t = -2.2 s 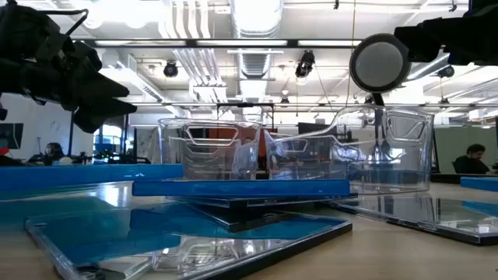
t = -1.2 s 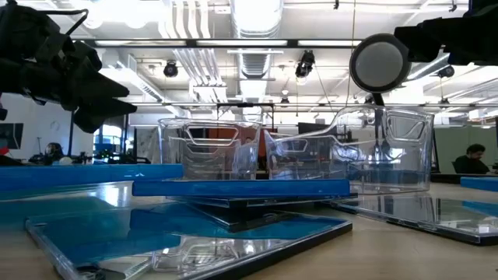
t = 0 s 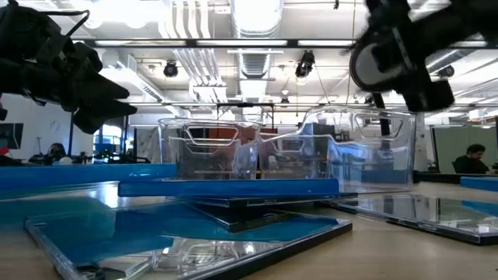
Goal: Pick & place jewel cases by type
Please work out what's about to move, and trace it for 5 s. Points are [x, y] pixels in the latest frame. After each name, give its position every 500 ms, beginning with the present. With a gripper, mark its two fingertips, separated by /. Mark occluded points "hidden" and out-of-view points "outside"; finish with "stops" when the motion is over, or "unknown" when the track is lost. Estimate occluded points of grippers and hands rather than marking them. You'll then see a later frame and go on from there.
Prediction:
blue plastic disc case: [229, 187] [229, 187] [229, 187] [225, 187] [226, 186] [232, 183] [241, 157] [241, 156] [261, 141] [293, 128] [324, 123]
blue plastic disc case: [76, 176] [76, 176] [76, 176] [76, 176] [76, 179] [76, 184] [58, 199] [47, 201] stops
black-backed slim jewel case: [261, 201] [261, 201] [261, 201] [261, 201] [258, 198] [253, 194] [251, 171] [247, 184] [266, 196] [299, 200] [330, 201]
clear-fronted slim jewel case: [183, 237] [183, 237] [183, 237] [183, 237] [186, 238] [191, 240] [201, 239] [204, 239] [237, 246] [263, 251] [272, 253]
clear-fronted slim jewel case: [426, 215] [426, 215] [426, 215] [426, 215] [425, 215] [423, 214] [411, 205] stops
robot's left gripper: [132, 122]/[128, 109] [135, 114]/[132, 98] [127, 103]/[129, 78] [103, 118]/[106, 97] [148, 131]/[149, 121] [177, 186]/[180, 187] [177, 191]/[177, 192] [183, 187]/[184, 187] [192, 179]/[195, 178] [180, 138]/[183, 136] [157, 106]/[163, 100]
robot's right gripper: [339, 54]/[354, 88] [436, 26]/[472, 41] [382, 91]/[433, 127] [303, 156]/[350, 193] [282, 181]/[327, 218] [271, 179]/[309, 213] [276, 125]/[309, 155] [296, 136]/[330, 163] [292, 129]/[304, 139] [352, 21]/[355, 24] [336, 75]/[338, 77]

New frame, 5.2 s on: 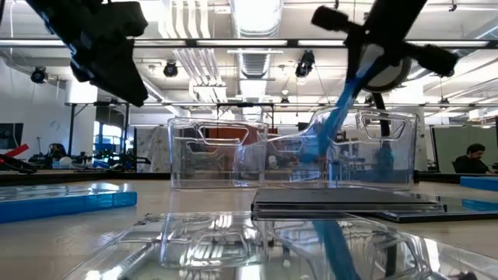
blue plastic disc case: [336, 121] [338, 148] [339, 176] [335, 181] [334, 184] [341, 171] [357, 163] [381, 176] [392, 186] [351, 184] [319, 180]
blue plastic disc case: [47, 201] [47, 201] [47, 201] [47, 201] [65, 205] [88, 208] [97, 208] stops
clear plastic bin: [341, 152] [340, 152] [339, 152] [339, 152] [339, 152] [346, 145] [360, 139] [381, 143] [390, 147] [349, 152] [320, 156]
black-backed slim jewel case: [342, 201] [342, 201] [342, 201] [342, 201] [342, 201] [348, 204] [356, 209] [360, 213] [364, 216] stops
clear-fronted slim jewel case: [276, 254] [276, 254] [276, 254] [276, 254] [276, 254] [298, 255] [320, 257] stops
clear-fronted slim jewel case: [411, 205] [411, 205] [411, 205] [411, 205] [411, 205] [421, 207] [436, 210] [447, 211] [455, 212] stops
robot's left gripper: [141, 103]/[147, 98] [119, 114]/[122, 112] [77, 145]/[76, 146] [5, 171]/[1, 173] outside [54, 177]/[68, 159] [42, 186]/[45, 175] [43, 186]/[41, 175] [43, 185]/[39, 175] [41, 186]/[39, 176] [33, 195]/[30, 187]
robot's right gripper: [344, 95]/[347, 96] [331, 116]/[344, 120] [348, 110]/[364, 116] [278, 25]/[289, 49] [263, 24]/[275, 50] [240, 84]/[260, 108] [186, 88]/[222, 116] [330, 37]/[356, 50] outside [386, 122]/[405, 114] [243, 44]/[276, 67]

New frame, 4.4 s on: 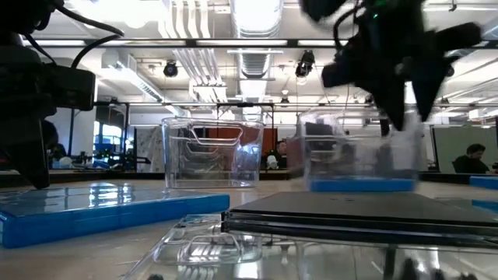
blue plastic disc case: [360, 184] [319, 180] stops
blue plastic disc case: [97, 208] [97, 208] [97, 208] [87, 185] [77, 162] [66, 138] [66, 122] [122, 99] [245, 81] [308, 98] [302, 135]
clear plastic bin: [356, 151] [320, 156] stops
robot's left gripper: [42, 186]/[39, 176] [39, 190]/[38, 180] [8, 208]/outside [7, 209]/outside [5, 207]/outside outside outside [31, 194]/[22, 184] [34, 198]/[28, 188] [31, 198]/[27, 185] [29, 199]/[24, 187]
robot's right gripper: [399, 129]/[420, 120] [304, 76]/[335, 89] [160, 117]/[201, 144] [151, 173]/[198, 195] [165, 207]/[208, 222] [127, 100]/[161, 120] [88, 69]/[119, 95] [139, 95]/[140, 96] [298, 4]/[299, 5] [316, 90]/[317, 90] [306, 119]/[311, 121]

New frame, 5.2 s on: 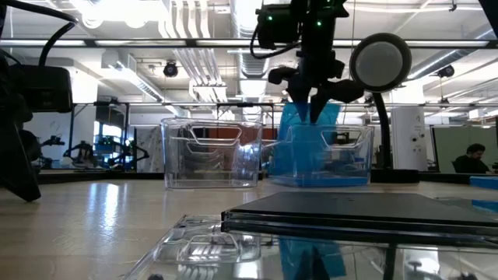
blue plastic disc case: [305, 140] [310, 143] [324, 174] [324, 174] [324, 174] [324, 174] [324, 174] [324, 174] [324, 174] [319, 173] [319, 173]
blue plastic disc case: [493, 182] [493, 182] [493, 182] [493, 182] [440, 184] [381, 184] [381, 184] [381, 184] [370, 184] [366, 170] [356, 156]
black-backed slim jewel case: [364, 216] [364, 216] [364, 216] [364, 216] [328, 216] [294, 215] [294, 215] [294, 215] [291, 215] [289, 216] [227, 220]
clear-fronted slim jewel case: [323, 258] [323, 258] [323, 258] [323, 258] [276, 260] [237, 261] [237, 261] [237, 261] [232, 261] [218, 263] [179, 266]
clear-fronted slim jewel case: [455, 212] [455, 212] [455, 212] [455, 212] [446, 219] [434, 226] [434, 226] [434, 226] [434, 226] [432, 226] [401, 232]
clear-fronted slim jewel case: hidden hidden hidden hidden [412, 198] [391, 195] [391, 195] [391, 195] [381, 195] [369, 185] [364, 168]
robot's left gripper: [28, 199]/[22, 187] [26, 200]/[16, 189] [22, 201]/[11, 189] [22, 201]/[11, 190] [23, 201]/[15, 189] [68, 183]/[71, 165] [175, 123]/[179, 102] [249, 156]/[254, 147] [286, 168]/[296, 161] [283, 186]/[294, 180] [276, 188]/[287, 183]
robot's right gripper: [304, 120]/[311, 123] [334, 124]/[349, 122] [395, 78]/[409, 78] outside outside [387, 125]/[403, 124] [402, 154]/[419, 158] [386, 164]/[411, 171] [363, 179]/[387, 190] [340, 148]/[358, 162] [333, 115]/[351, 133]

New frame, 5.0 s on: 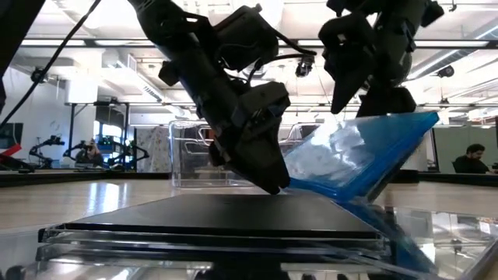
blue plastic disc case: [319, 180] [319, 180] [319, 180] [319, 180] [319, 180] [319, 180] [319, 180] [299, 182] [273, 184] stops
blue plastic disc case: [319, 173] [319, 173] [319, 173] [319, 173] [319, 173] [319, 173] [319, 173] [299, 174] [273, 175] stops
blue plastic disc case: [356, 156] [369, 184] [371, 184] [367, 175] [361, 156] [338, 116] [310, 72] [272, 136] [256, 122] [261, 137] [266, 152]
clear plastic bin: [216, 154] [216, 154] [216, 154] [216, 154] [216, 154] [216, 154] [216, 154] [204, 154] [170, 154] stops
clear plastic bin: [319, 155] [319, 155] [319, 155] [319, 155] [319, 155] [319, 155] [319, 155] [296, 155] [273, 155] stops
clear-fronted slim jewel case: [364, 168] [369, 194] stops
robot's left gripper: [276, 188]/[287, 183] [279, 185]/[290, 179] [281, 183]/[293, 176] [283, 190]/[295, 183] [284, 190]/[296, 183] [256, 180]/[266, 174] [206, 109]/[216, 100] [140, 125]/[150, 112] [114, 130]/[124, 116] [117, 127]/[126, 113] [118, 126]/[128, 112]
robot's right gripper: [333, 115]/[351, 133] [341, 113]/[354, 122] [381, 177]/[395, 185] [367, 168]/[380, 180] [339, 118]/[353, 138] [350, 109]/[353, 113] [315, 56]/[317, 57] [275, 113]/[277, 115] [258, 105]/[260, 107] [250, 101]/[262, 110] [283, 109]/[300, 115]

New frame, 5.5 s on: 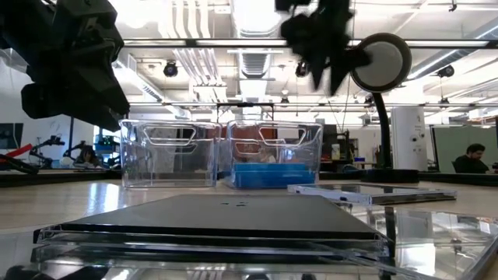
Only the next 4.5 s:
black-backed slim jewel case: [224, 221] [224, 221] [224, 221] [224, 221] [175, 228] [167, 229] stops
clear-fronted slim jewel case: [179, 266] [179, 266] [179, 266] [179, 266] [146, 273] [140, 274] stops
clear-fronted slim jewel case: [401, 232] [401, 232] [401, 232] [401, 232] [334, 236] [323, 237] stops
clear-fronted slim jewel case: [372, 193] [372, 193] [372, 193] [369, 193] [318, 193] [297, 174] [292, 175] [289, 182] [287, 189] [286, 191]
robot's left gripper: [118, 126]/[128, 112] [143, 116]/[144, 100] [179, 127]/[179, 126] [239, 173]/[239, 173] [240, 194]/[241, 194] [232, 199]/[232, 199] [220, 211]/[220, 211] [209, 219]/[209, 219] [209, 219]/[209, 219] [225, 208]/[225, 208]
robot's right gripper: [317, 90]/[330, 95] [431, 114]/[447, 111] [435, 175]/[435, 175] [425, 199]/[425, 199] [352, 193]/[352, 193] [333, 170]/[333, 170] [283, 112]/[285, 114] [271, 105]/[288, 124] [313, 128]/[336, 143] [326, 176]/[350, 191]

